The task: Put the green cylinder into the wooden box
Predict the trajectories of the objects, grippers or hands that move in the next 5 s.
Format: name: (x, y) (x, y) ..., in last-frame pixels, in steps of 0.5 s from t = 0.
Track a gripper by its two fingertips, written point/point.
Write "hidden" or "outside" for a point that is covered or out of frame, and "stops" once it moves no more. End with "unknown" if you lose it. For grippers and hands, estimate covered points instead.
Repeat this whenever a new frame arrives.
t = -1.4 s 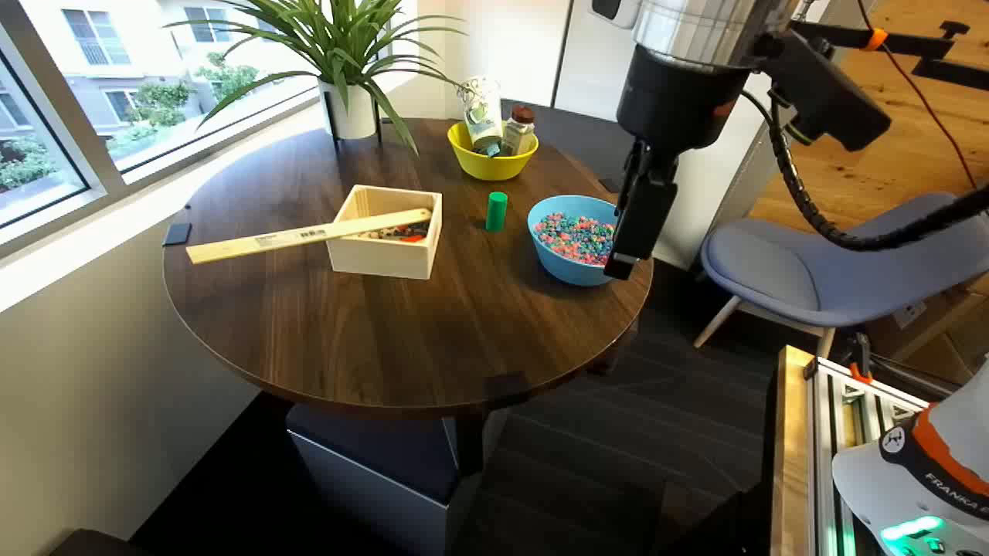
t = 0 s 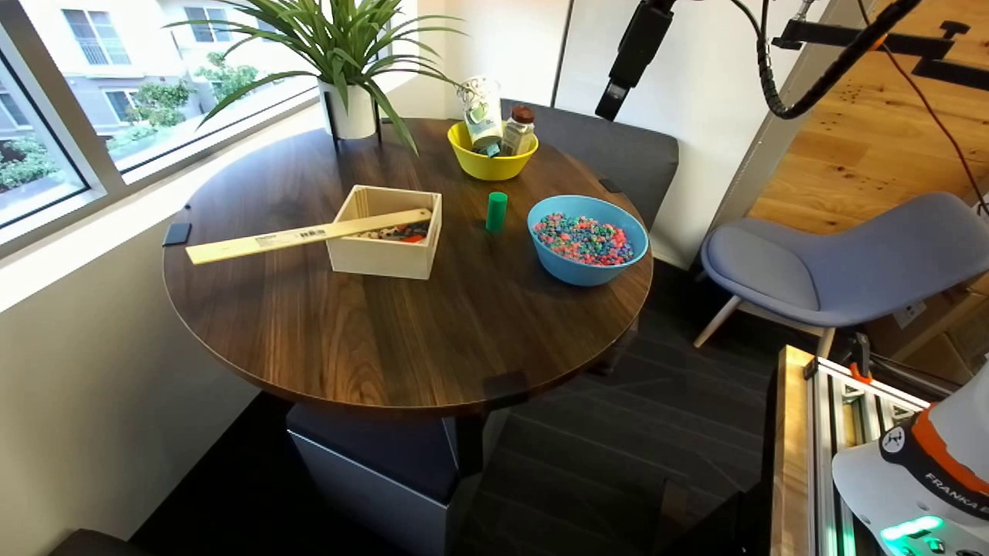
green cylinder: (496, 212) (496, 212) (496, 212) (496, 212) (496, 212) (496, 212) (496, 209) (492, 192) (458, 193) (424, 201) (418, 217)
black robot gripper: (604, 119)/(609, 107) (563, 136)/(569, 120) (526, 175)/(533, 155) (509, 204)/(517, 178) (502, 207)/(510, 183) (494, 209)/(502, 187) (486, 209)/(496, 190) (483, 192)/(492, 178) (449, 195)/(459, 181) (414, 204)/(425, 190) (407, 222)/(418, 205)

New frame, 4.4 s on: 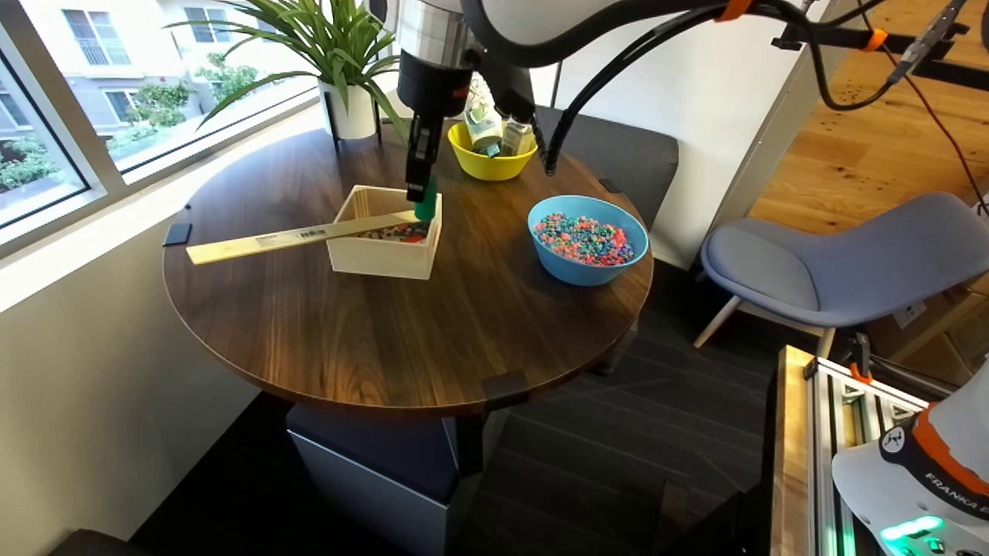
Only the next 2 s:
green cylinder: (425, 198) (419, 214) (413, 226) stops
black robot gripper: (416, 201)/(427, 187) (409, 219)/(419, 202) (400, 230)/(412, 208) (399, 198)/(414, 169) (442, 85)/(453, 71)

